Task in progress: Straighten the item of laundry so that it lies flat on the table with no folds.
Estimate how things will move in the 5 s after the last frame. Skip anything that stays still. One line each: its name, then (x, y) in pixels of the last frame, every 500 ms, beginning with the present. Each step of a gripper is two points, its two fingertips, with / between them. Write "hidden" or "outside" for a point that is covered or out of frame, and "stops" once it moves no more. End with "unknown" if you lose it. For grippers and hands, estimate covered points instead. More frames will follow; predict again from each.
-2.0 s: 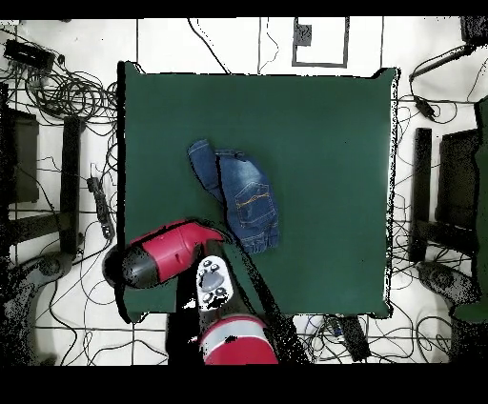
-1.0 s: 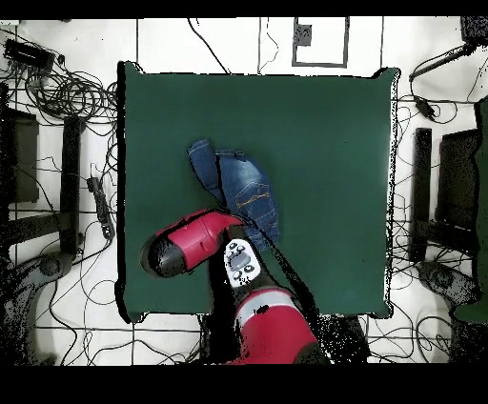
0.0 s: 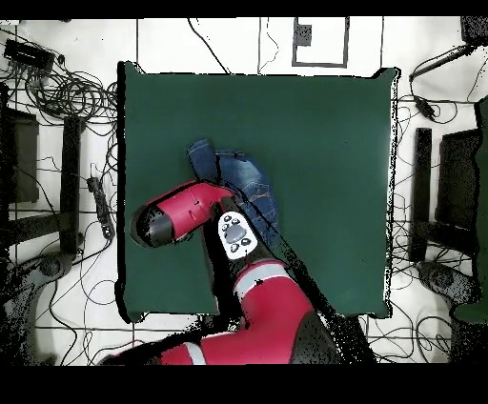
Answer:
gripper: (171, 218)/(180, 207) (176, 202)/(187, 191) (184, 177)/(195, 166) (205, 166)/(217, 157) (227, 173)/(239, 164) (232, 177)/(244, 168) (226, 181)/(237, 171) (219, 184)/(229, 174) (213, 188)/(222, 178) (211, 190)/(220, 179) (215, 195)/(225, 184)

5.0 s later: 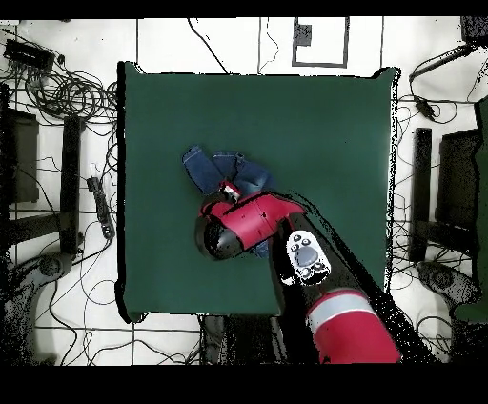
blue jeans: (237, 198) (238, 198) (239, 198) (240, 198) (240, 198) (239, 201) (236, 216) (233, 234) (228, 248) (224, 264) (222, 277)
gripper: (215, 195)/(225, 184) (221, 198)/(230, 187) (220, 201)/(229, 190) (225, 193)/(225, 193) (226, 193)/(226, 193) (222, 204)/(222, 204) (219, 235)/(219, 235) (218, 280)/(218, 280) (210, 312)/(210, 312) (201, 340)/(201, 340) (193, 360)/(193, 360)

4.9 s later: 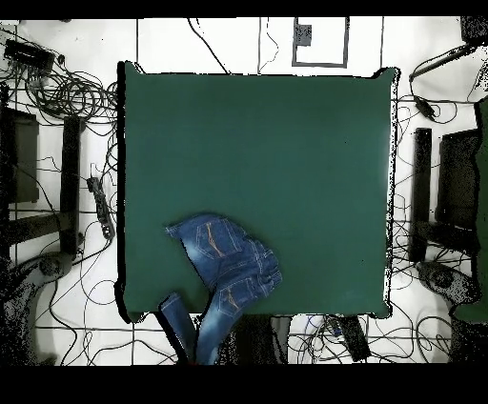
blue jeans: (223, 277) (220, 280) (218, 279) (216, 277) (212, 273) (204, 271) (201, 268) (204, 265) (207, 265) (209, 266) (209, 269)
gripper: (196, 359)/(196, 359) (186, 360)/(186, 360) (181, 360)/(181, 360) (170, 352)/(170, 352) (157, 323)/(157, 323) (141, 298)/(141, 298) (136, 289)/(136, 289) (149, 274)/(149, 274) (166, 277)/(166, 277) (170, 282)/(170, 282) (170, 296)/(170, 296)

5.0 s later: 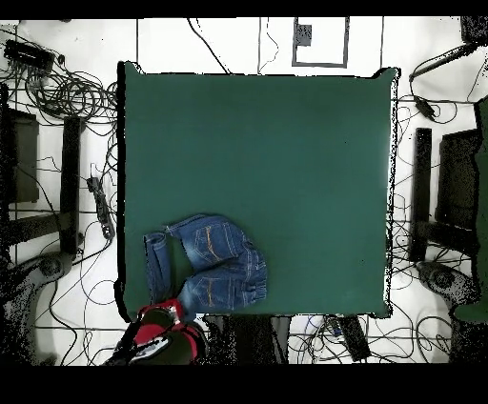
gripper: (170, 296)/(170, 296) (167, 321)/(167, 321) (166, 332)/(166, 332) (167, 331)/(167, 331) (165, 332)/(165, 332) (152, 336)/(166, 334) (146, 340)/(161, 339) (137, 342)/(153, 341) (138, 314)/(154, 314) (161, 281)/(176, 280) (178, 273)/(194, 271)

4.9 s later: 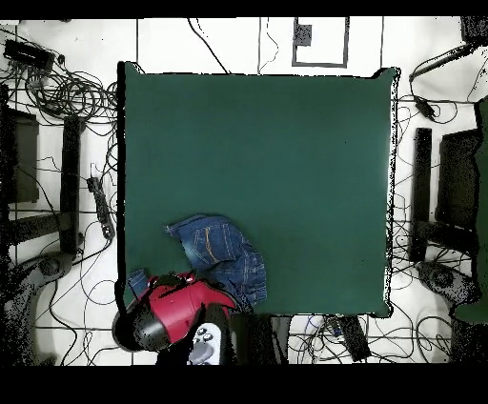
blue jeans: (207, 277) (207, 277) (207, 277) (207, 277) (209, 277) (210, 275) (210, 275) (211, 274) (213, 272) (218, 266) (222, 259)
gripper: (177, 274)/(192, 273) (184, 265)/(199, 263) (193, 257)/(208, 254) (207, 254)/(207, 254) (219, 252)/(219, 252) (224, 250)/(224, 250) (224, 249)/(224, 249) (224, 248)/(224, 248) (227, 244)/(227, 244) (237, 239)/(237, 239) (245, 230)/(245, 230)

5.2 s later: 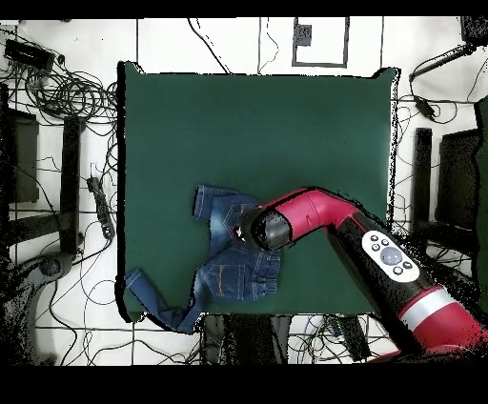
gripper: (246, 223)/(246, 223) (249, 207)/(249, 207) (256, 199)/(256, 199) (272, 212)/(272, 212) (263, 234)/(263, 234) (252, 256)/(252, 256) (246, 273)/(246, 273) (241, 275)/(241, 275) stops

